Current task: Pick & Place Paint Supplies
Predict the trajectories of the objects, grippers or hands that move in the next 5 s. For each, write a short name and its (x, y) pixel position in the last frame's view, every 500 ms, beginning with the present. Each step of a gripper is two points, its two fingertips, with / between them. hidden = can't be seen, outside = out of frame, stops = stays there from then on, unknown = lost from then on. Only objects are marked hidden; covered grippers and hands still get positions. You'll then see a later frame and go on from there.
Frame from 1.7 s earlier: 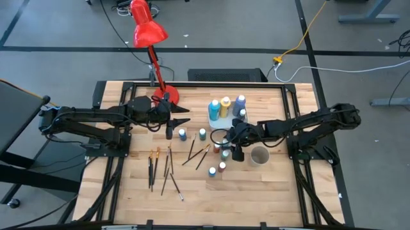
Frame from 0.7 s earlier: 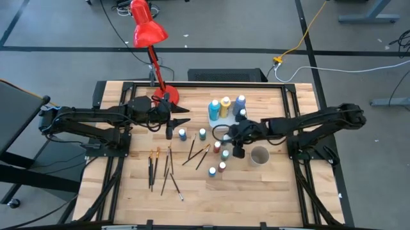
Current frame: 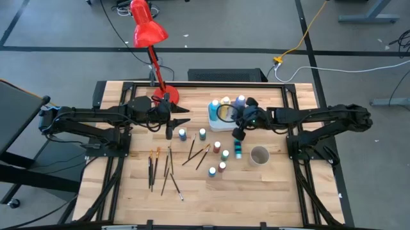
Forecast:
small green paint bottle: (225, 155) (225, 155) (225, 155) (225, 155) (227, 145) hidden (233, 114) (234, 113) (233, 113) hidden hidden
robot's right gripper: (231, 118)/(232, 116) (228, 138)/(228, 131) (225, 156)/(224, 146) (224, 158)/(223, 148) (225, 155)/(224, 150) (232, 118)/(233, 113) (231, 112)/(234, 108) (233, 112)/(236, 108) (232, 111)/(236, 106) (229, 110)/(234, 104) (217, 133)/(218, 123)

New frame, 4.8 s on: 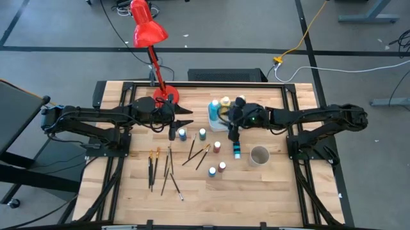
small red paint bottle: (217, 147) (217, 147) (217, 147) (229, 130) (239, 116) stops
robot's right gripper: (219, 123)/(221, 115) (216, 147)/(216, 137) (215, 148)/(216, 139) (217, 141)/(218, 136) (237, 114)/(240, 111) (238, 115)/(241, 111) (237, 116)/(241, 111) (233, 115)/(237, 109) (229, 121)/(232, 113) (226, 150)/(225, 141) (220, 170)/(218, 162)

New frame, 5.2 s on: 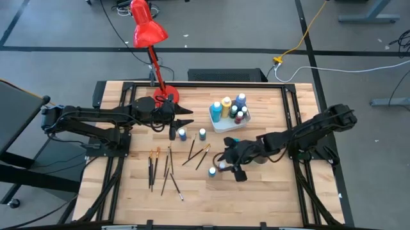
small brown paint bottle: (222, 167) (222, 161) (222, 155) (223, 147) (231, 130) (237, 119) (238, 119) (237, 118) (236, 115) stops
robot's right gripper: (220, 170)/(218, 161) (222, 169)/(219, 161) (220, 168)/(218, 163) (222, 143)/(221, 137) (232, 120)/(233, 115) (235, 118)/(237, 114) (237, 118)/(239, 114) (235, 118)/(236, 114) (234, 114)/(236, 109) (233, 112)/(236, 107) (229, 111)/(231, 105)

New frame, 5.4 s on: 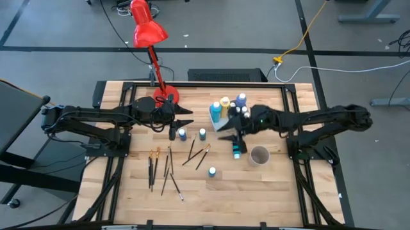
small teal paint bottle: (212, 172) (212, 172) (212, 172) (212, 172) (214, 167) (232, 134) (238, 121) (239, 118) stops
robot's left gripper: (193, 112)/(194, 120) (193, 113)/(194, 121) (193, 113)/(194, 121) (193, 114)/(193, 122) (193, 114)/(193, 122) (193, 114)/(193, 121) (193, 113)/(193, 121) (193, 113)/(193, 121) (193, 114)/(194, 122) (202, 122)/(203, 129) (204, 128)/(205, 134)
robot's right gripper: (218, 139)/(217, 132) (213, 166)/(210, 155) (212, 178)/(209, 167) (212, 174)/(209, 166) (212, 172)/(210, 167) (232, 131)/(232, 126) (237, 122)/(238, 117) (239, 119)/(241, 114) (232, 113)/(235, 105) (227, 122)/(228, 115) (227, 125)/(228, 119)

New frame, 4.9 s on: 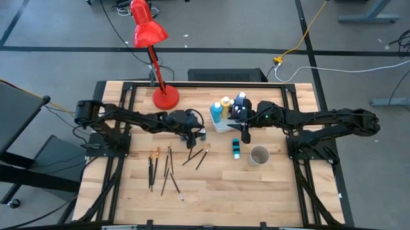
small dark green paint bottle: (202, 134) (202, 134) (202, 134) (203, 134) (207, 131) (218, 123) stops
robot's left gripper: (204, 128)/(205, 134) (203, 127)/(205, 133) (202, 127)/(204, 133) (203, 129)/(205, 135) (207, 127)/(208, 131) (220, 112)/(221, 116) (216, 114)/(219, 118) (218, 117)/(221, 121) (218, 116)/(221, 121) (218, 113)/(222, 120) (200, 114)/(203, 122)

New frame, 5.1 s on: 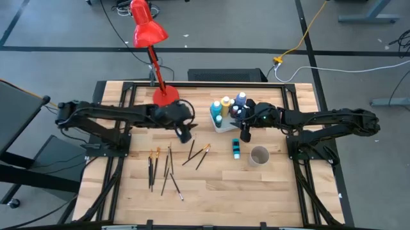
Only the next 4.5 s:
small blue paint bottle: hidden (183, 135) hidden hidden hidden hidden (209, 121) (223, 118) (225, 117) (225, 114)
robot's left gripper: (195, 118)/(197, 125) (185, 131)/(188, 139) (188, 126)/(191, 137) (180, 125)/(185, 134) (181, 126)/(186, 134) (182, 127)/(185, 132) (209, 113)/(211, 118) (223, 111)/(224, 117) stops
robot's right gripper: (230, 123)/(231, 117) (229, 123)/(230, 117) (229, 123)/(230, 117) (229, 123)/(230, 117) (229, 123)/(230, 117) (229, 123)/(230, 117) (229, 123)/(230, 117) (241, 116)/(243, 111) stops

